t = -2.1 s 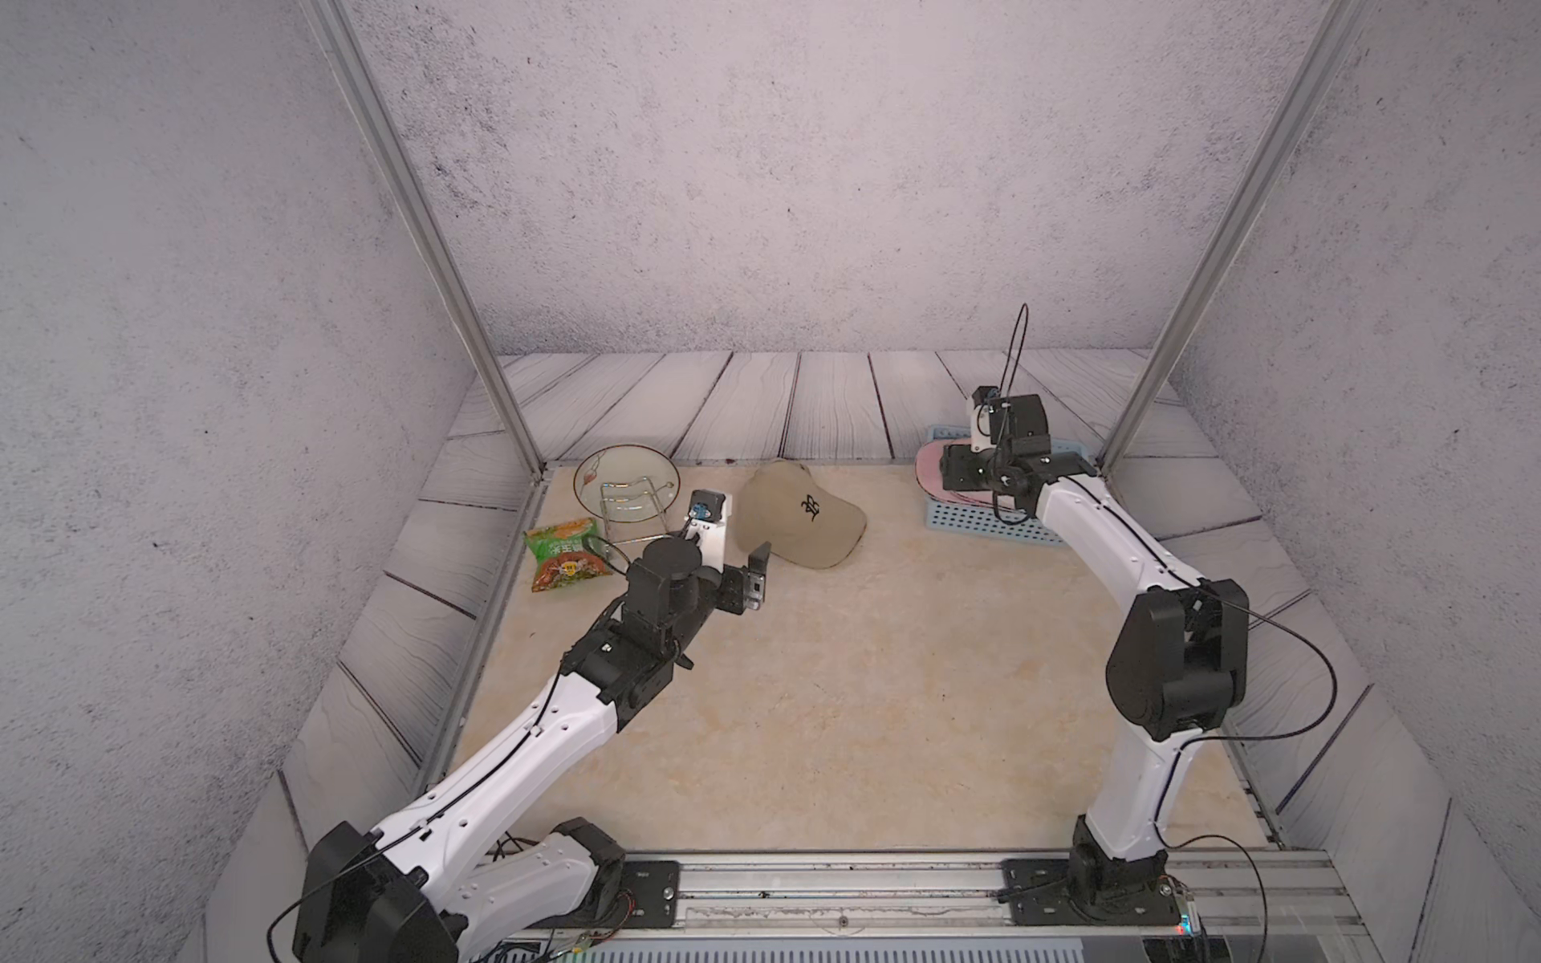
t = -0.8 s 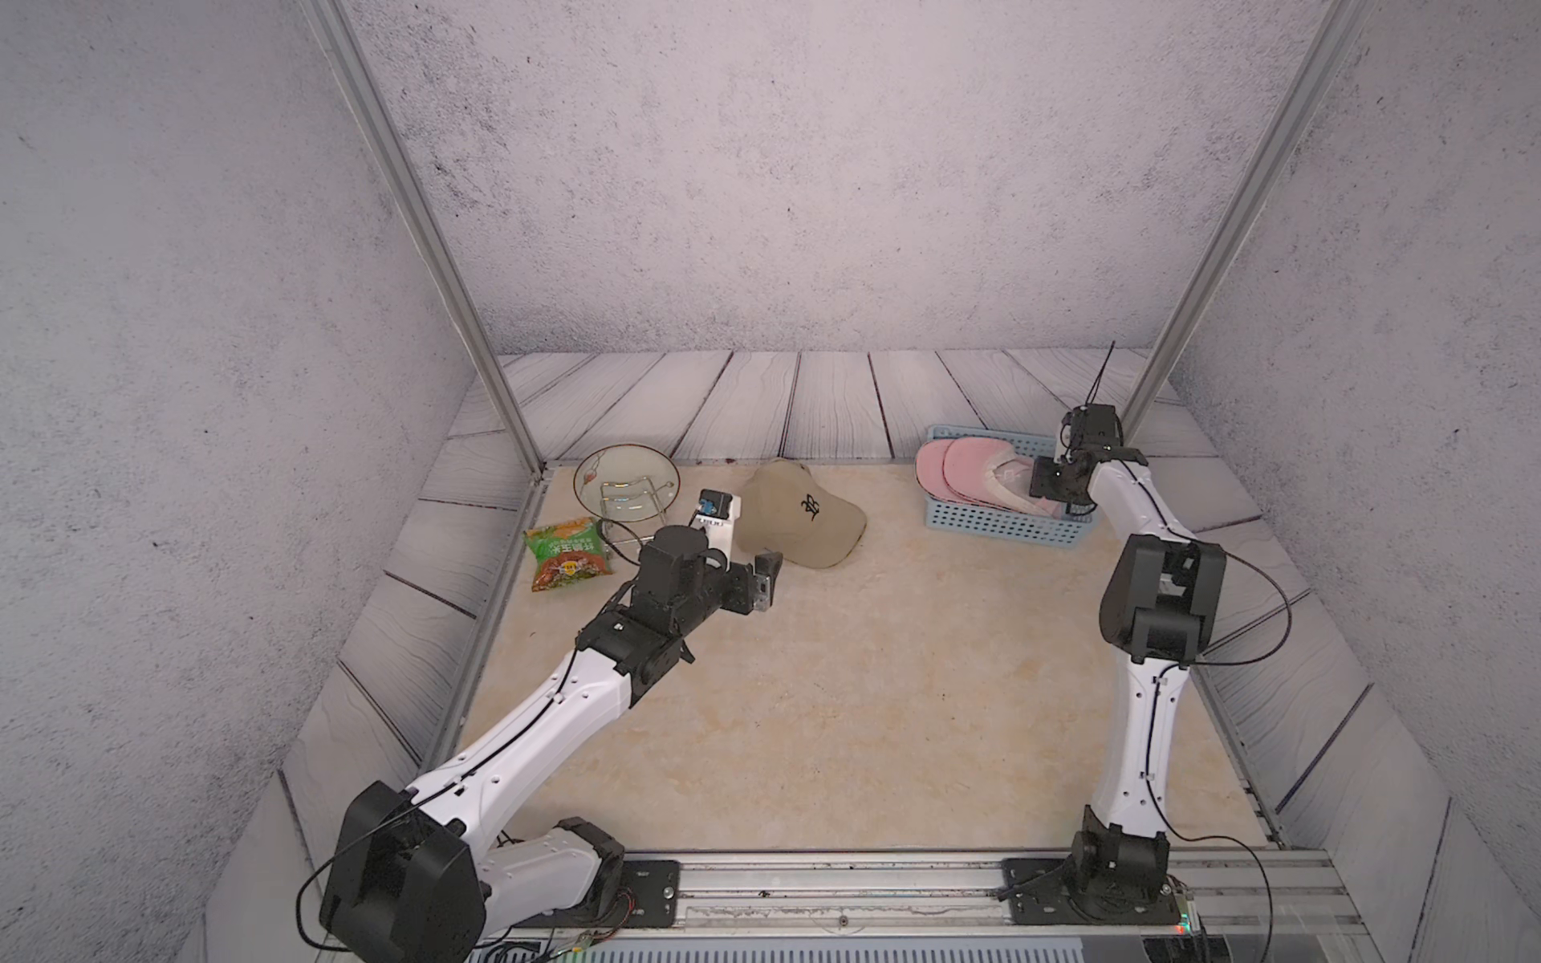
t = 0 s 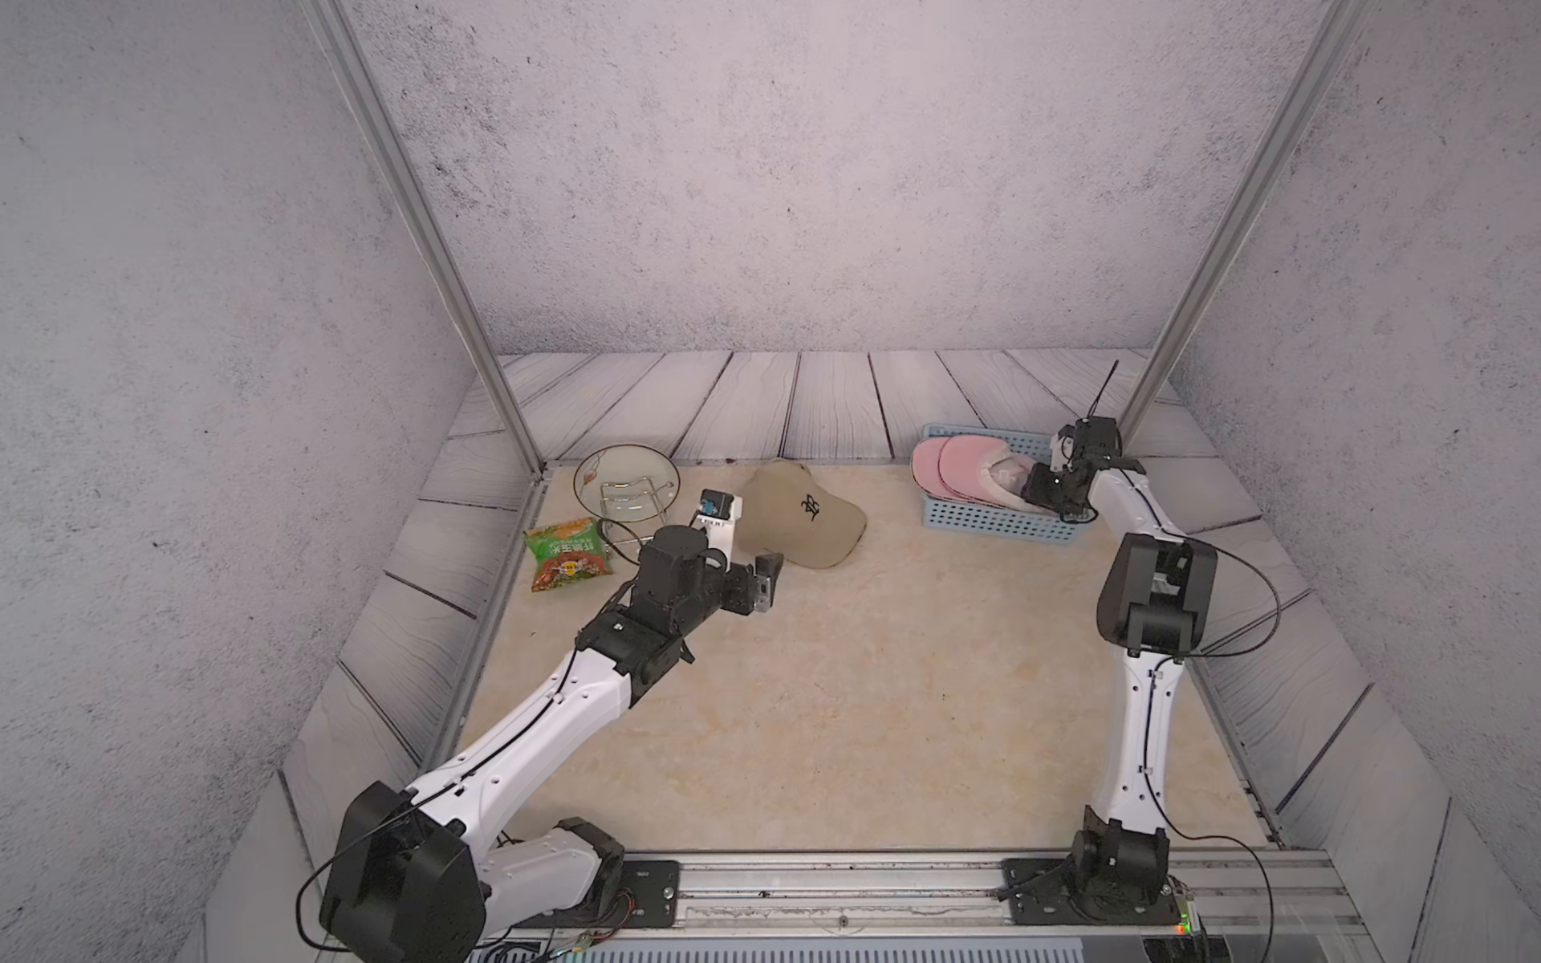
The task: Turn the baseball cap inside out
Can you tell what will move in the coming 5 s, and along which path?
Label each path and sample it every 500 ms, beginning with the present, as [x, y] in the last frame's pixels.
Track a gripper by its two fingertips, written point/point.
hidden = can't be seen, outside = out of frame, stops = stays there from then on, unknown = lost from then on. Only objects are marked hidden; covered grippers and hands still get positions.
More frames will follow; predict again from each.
pink baseball cap: [994, 474] [994, 474] [1016, 457] [1037, 430] [1000, 459] [957, 507] [938, 537] [925, 552] [913, 563] [897, 577] [882, 623]
robot's left gripper: [728, 546]/[780, 558] [729, 545]/[781, 558] [730, 546]/[782, 558] [741, 546]/[791, 561] [788, 532]/[827, 574] [836, 558]/[856, 615] [841, 570]/[863, 623] [859, 573]/[872, 604] [836, 581]/[838, 585] [843, 589]/[846, 590] [856, 632]/[859, 633]
robot's right gripper: [1017, 490]/[1032, 496] [1026, 493]/[1026, 493] [1046, 462]/[1047, 462] [1058, 434]/[1059, 434] [1048, 430]/[1049, 431] [987, 518]/[988, 518] [967, 545]/[967, 545] [948, 558]/[948, 559] [948, 561]/[965, 566] [953, 578]/[978, 572] [885, 622]/[908, 608]

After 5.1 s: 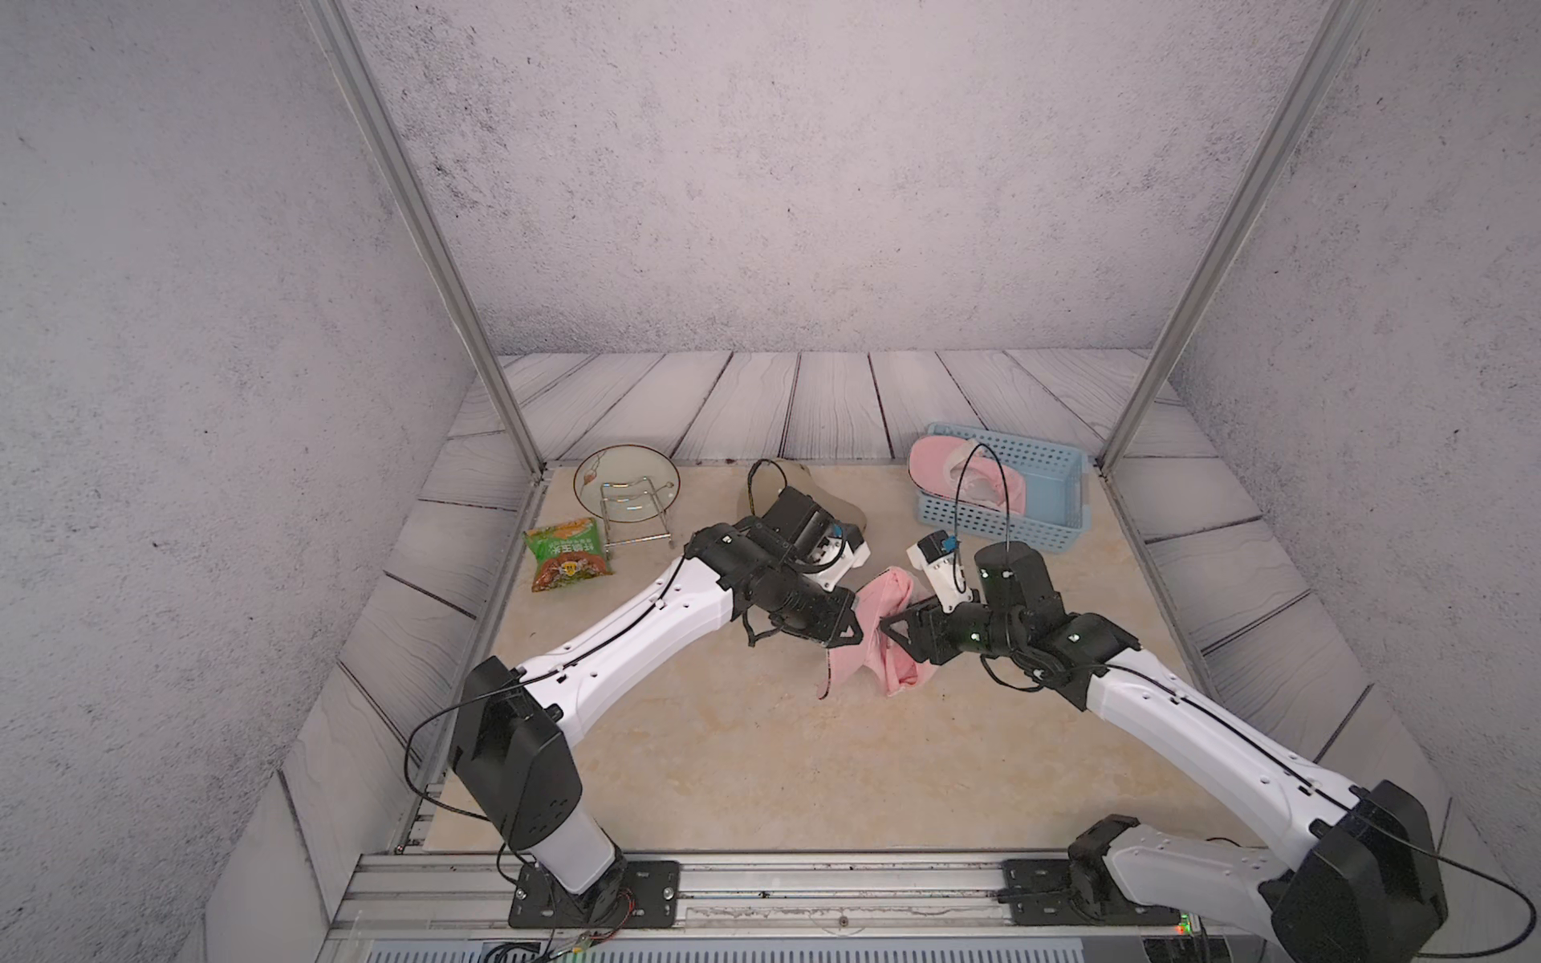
pink baseball cap: [879, 633] [886, 636] [882, 646] [889, 640] [886, 643] [881, 645] [879, 645] [864, 636] [859, 630] [862, 615] [836, 547]
robot's left gripper: [858, 639]/[860, 640] [852, 644]/[854, 645] [841, 657]/[843, 657] [843, 652]/[845, 651] [843, 652]/[844, 651] [842, 651]/[844, 651] [842, 652]/[844, 651] [833, 646]/[835, 646] [806, 642]/[808, 641] [819, 626]/[821, 625] [803, 545]/[804, 542]
robot's right gripper: [883, 623]/[909, 611] [942, 602]/[979, 597] [929, 610]/[967, 605] [948, 601]/[984, 600] [917, 623]/[942, 613] [899, 641]/[927, 635] [892, 648]/[920, 644] [895, 641]/[896, 641] [919, 618]/[919, 618] [939, 609]/[950, 611] [890, 640]/[913, 612]

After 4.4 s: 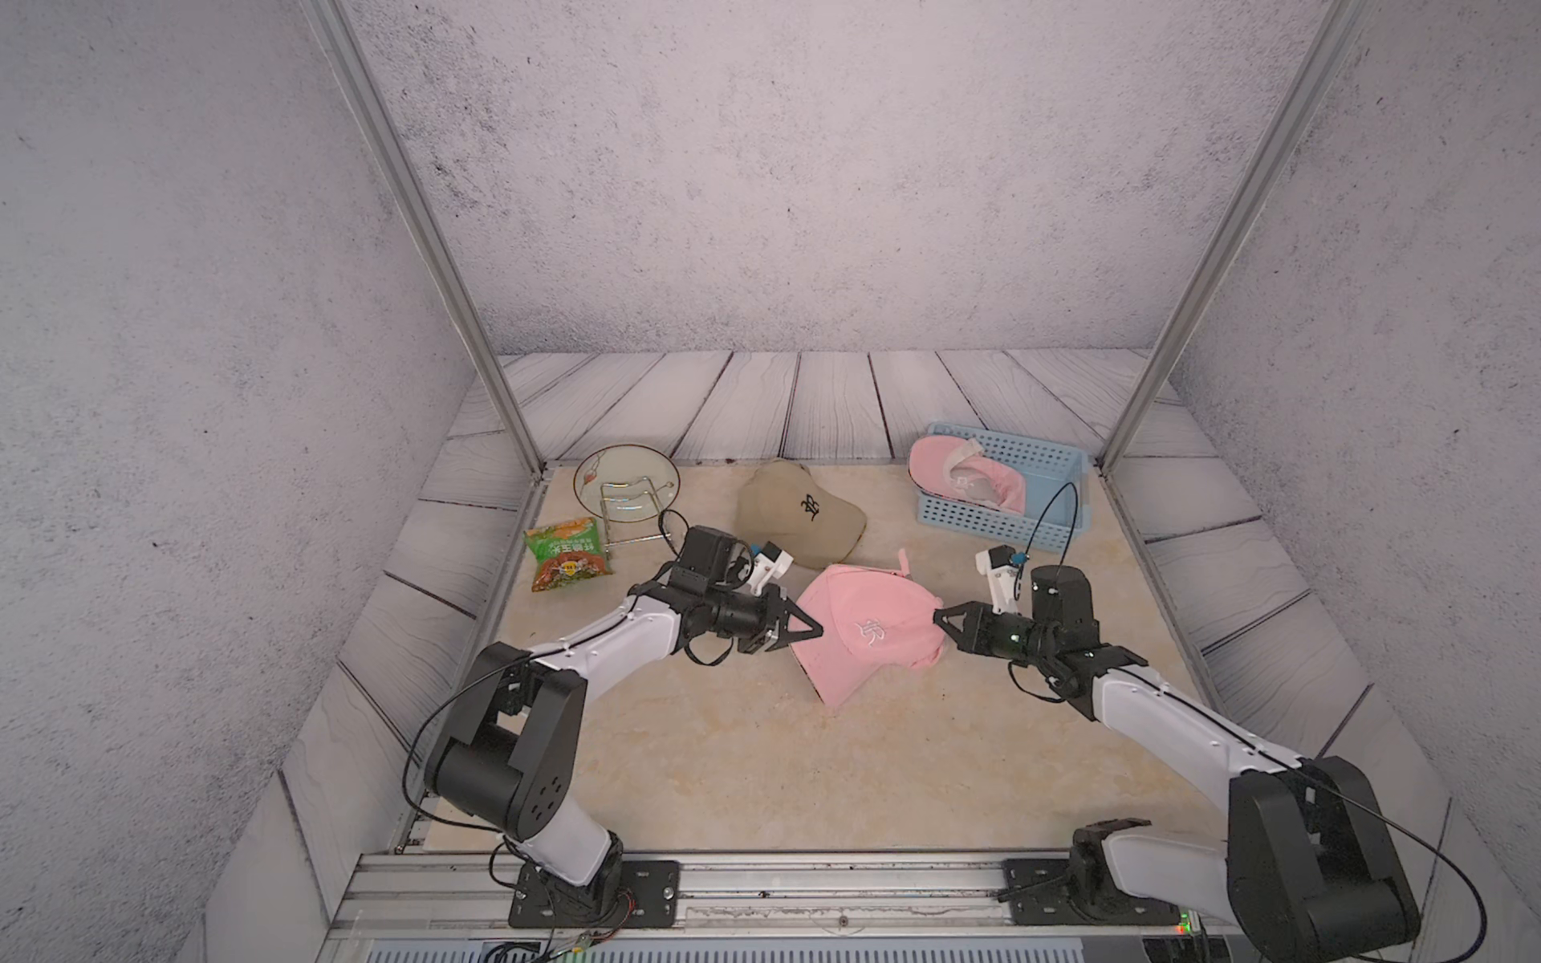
pink baseball cap: [867, 628] [841, 561] [832, 524] [842, 541] [845, 574] [843, 612] [842, 631] [829, 619] [821, 615] [825, 606] [832, 589]
robot's left gripper: [818, 632]/[819, 631] [807, 562]/[808, 560] [803, 536]/[803, 533] [822, 543]/[822, 539] [761, 491]/[805, 479] [804, 532]/[831, 599] [847, 593]/[848, 604] [828, 580]/[829, 584] [811, 583]/[811, 587] [809, 572]/[809, 576] [809, 546]/[811, 549]
robot's right gripper: [940, 616]/[941, 616] [896, 630]/[920, 607] [862, 631]/[888, 593] [868, 572]/[880, 561] [888, 550]/[890, 548] [887, 599]/[888, 597] [879, 617]/[881, 615] [859, 631]/[870, 607] [859, 648]/[870, 619] [868, 640]/[877, 620] [901, 589]/[903, 587]

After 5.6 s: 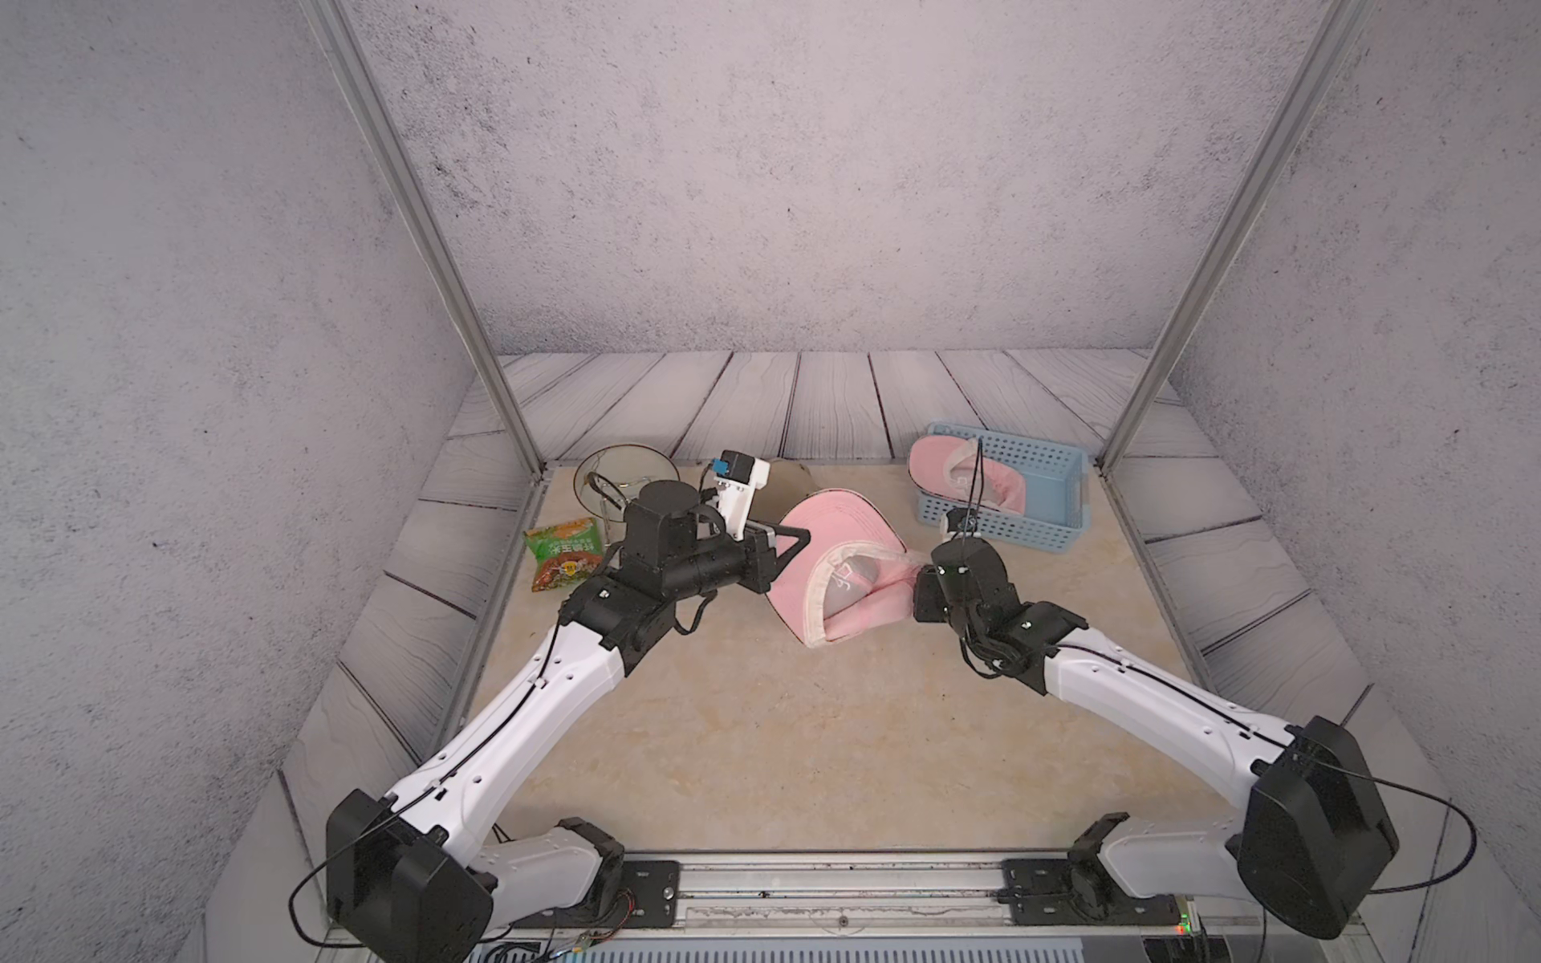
robot's right gripper: [927, 573]/[946, 574] [923, 575]/[954, 578] [890, 607]/[917, 595] [892, 612]/[914, 583] [883, 634]/[892, 609] [878, 630]/[882, 621] [876, 616]/[877, 615] [905, 562]/[906, 562] [894, 565]/[898, 565] [916, 579]/[928, 580] [912, 597]/[942, 587]

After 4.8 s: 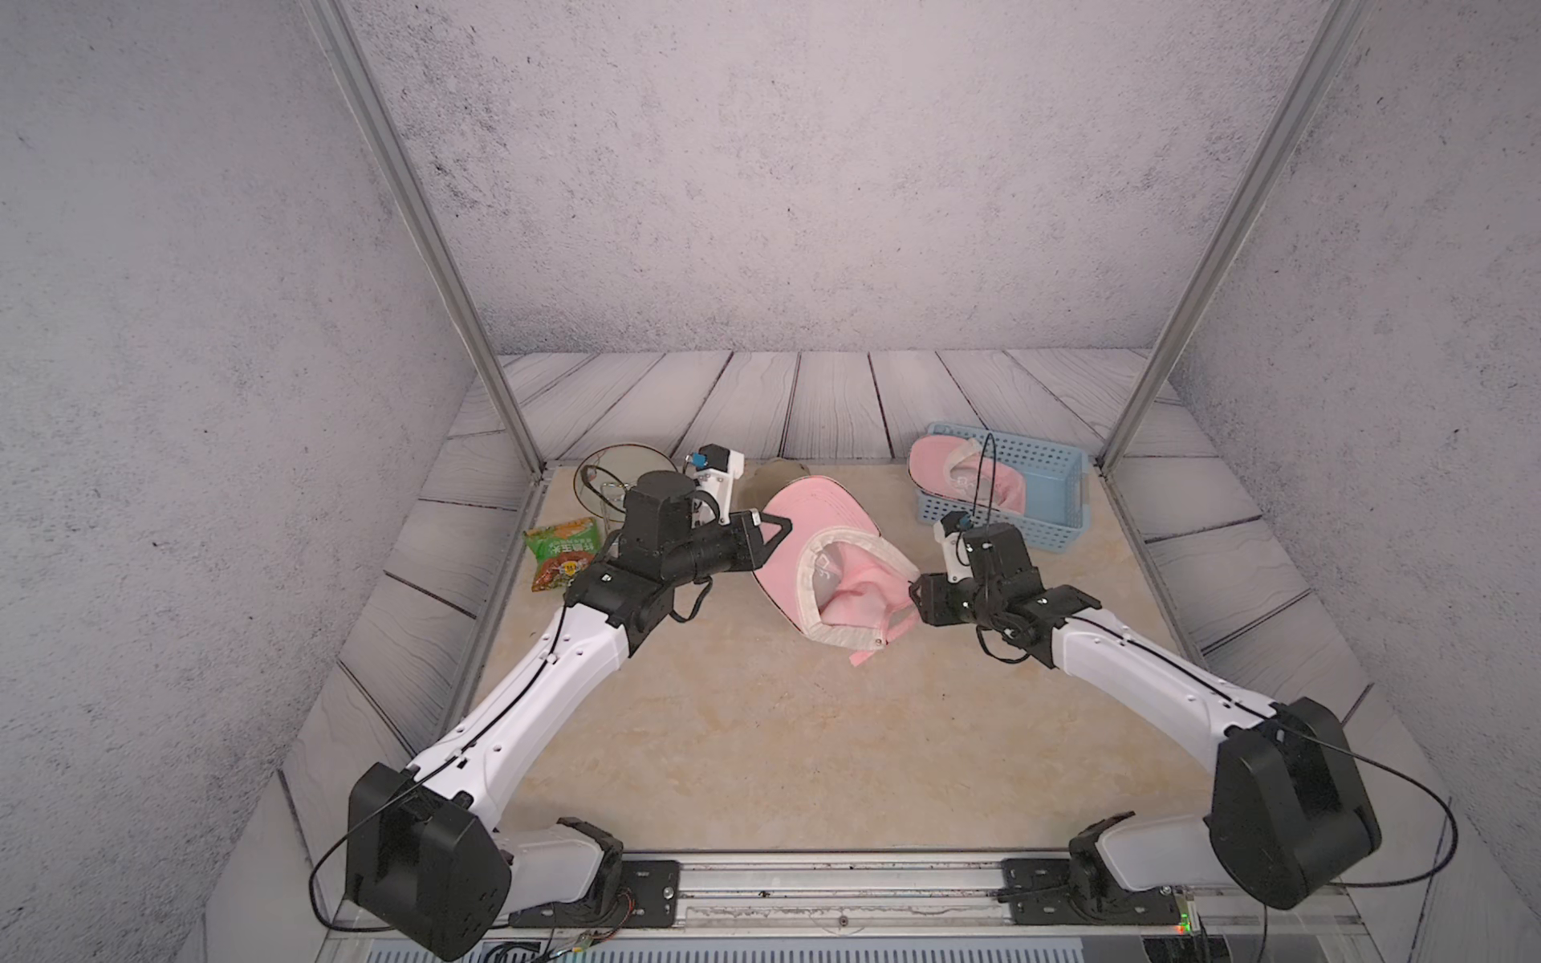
pink baseball cap: [836, 568] [828, 544] [830, 541] [831, 537] [833, 544] [846, 563] [859, 581] [874, 592] stops
robot's left gripper: [785, 523]/[787, 523] [767, 512]/[769, 510] [768, 521]/[770, 519] [771, 523]/[773, 520] [785, 501]/[788, 501] [816, 519]/[818, 521] [822, 517]/[824, 520] [838, 526]/[840, 527] stops
robot's right gripper: [912, 591]/[939, 589] [900, 621]/[928, 596] [860, 632]/[885, 592] [857, 611]/[869, 595] [850, 637]/[851, 635] [835, 671]/[838, 660] [850, 641]/[865, 613] [868, 574]/[869, 573] [887, 554]/[890, 553] [930, 575]/[943, 573] [855, 604]/[861, 597]

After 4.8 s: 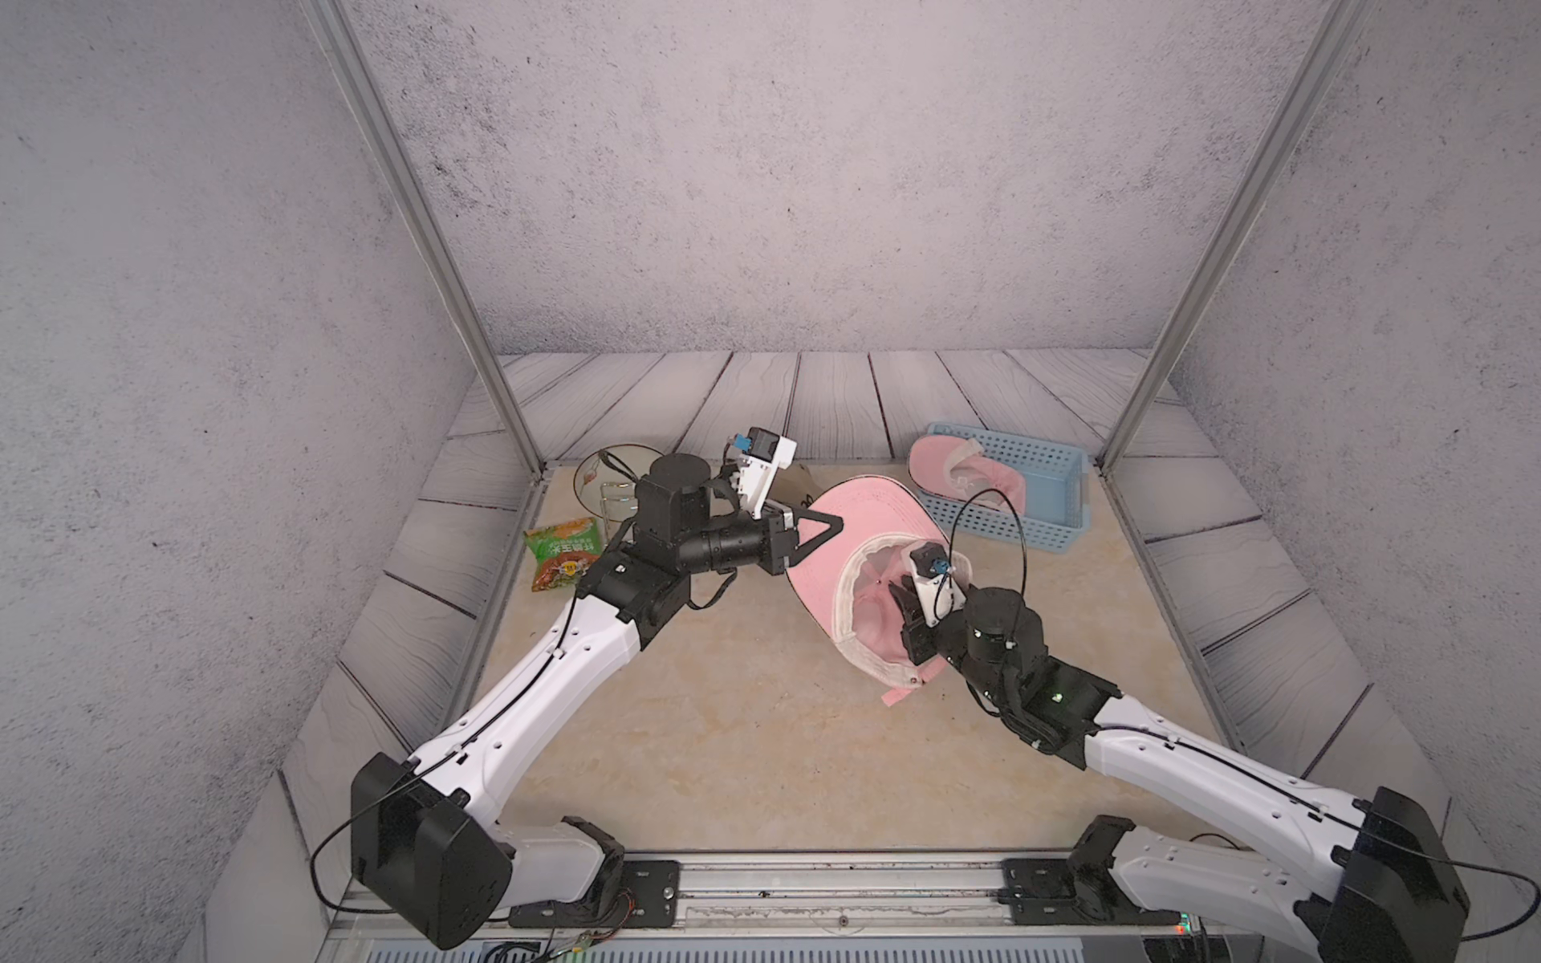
pink baseball cap: [876, 585] [870, 579] [870, 571] [878, 577] [874, 604] [862, 587] [855, 578] [832, 542] [814, 518] [811, 510] [799, 515]
robot's left gripper: [840, 523]/[841, 523] [840, 522]/[842, 522] [833, 516]/[835, 517] [841, 521]/[843, 522] [841, 536]/[843, 537] [828, 527]/[830, 528] [817, 519]/[820, 520] [804, 514]/[807, 517] [818, 510]/[820, 513] [832, 525]/[834, 528] [835, 541]/[837, 544]
robot's right gripper: [890, 588]/[901, 581] [839, 624]/[844, 617] [895, 607]/[902, 603] [907, 608]/[935, 595] [883, 595]/[907, 577] [913, 597]/[937, 586] [898, 598]/[935, 581] [869, 528]/[903, 521] [839, 513]/[859, 523] [837, 512]/[853, 523] [841, 527]/[854, 540]

